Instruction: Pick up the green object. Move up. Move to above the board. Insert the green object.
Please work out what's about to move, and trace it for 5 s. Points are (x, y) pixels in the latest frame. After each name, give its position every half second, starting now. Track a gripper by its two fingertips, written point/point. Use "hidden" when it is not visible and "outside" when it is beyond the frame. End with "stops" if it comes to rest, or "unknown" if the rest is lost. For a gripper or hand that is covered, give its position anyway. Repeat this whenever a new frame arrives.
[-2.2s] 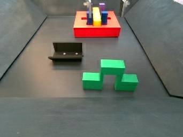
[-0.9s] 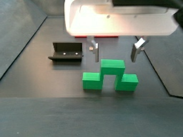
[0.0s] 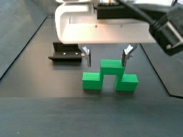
green arch-shaped block: (110, 76) (110, 76) (113, 76) (115, 76) (119, 75) (120, 75) (120, 69) (120, 61) (130, 23) (124, 2) hidden
gripper: (89, 64)/(121, 65) (95, 65)/(126, 65) (102, 71)/(131, 72) (102, 72)/(131, 72) (112, 71)/(125, 71) (113, 72)/(126, 72) (110, 70)/(123, 70) (111, 57)/(126, 57) (119, 11)/(139, 12) outside outside

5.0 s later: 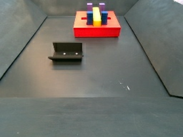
green arch-shaped block: hidden hidden hidden hidden hidden (101, 0) (98, 1) (96, 1) (93, 2) (94, 4) (95, 5)

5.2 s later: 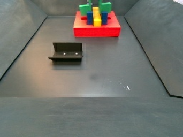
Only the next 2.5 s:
green arch-shaped block: (95, 6) (95, 5) (97, 6) (96, 7) (96, 10) (96, 13)
gripper: (91, 0)/outside outside (92, 0)/outside (91, 2)/(98, 1) (91, 6)/(98, 5) (91, 12)/(98, 11)

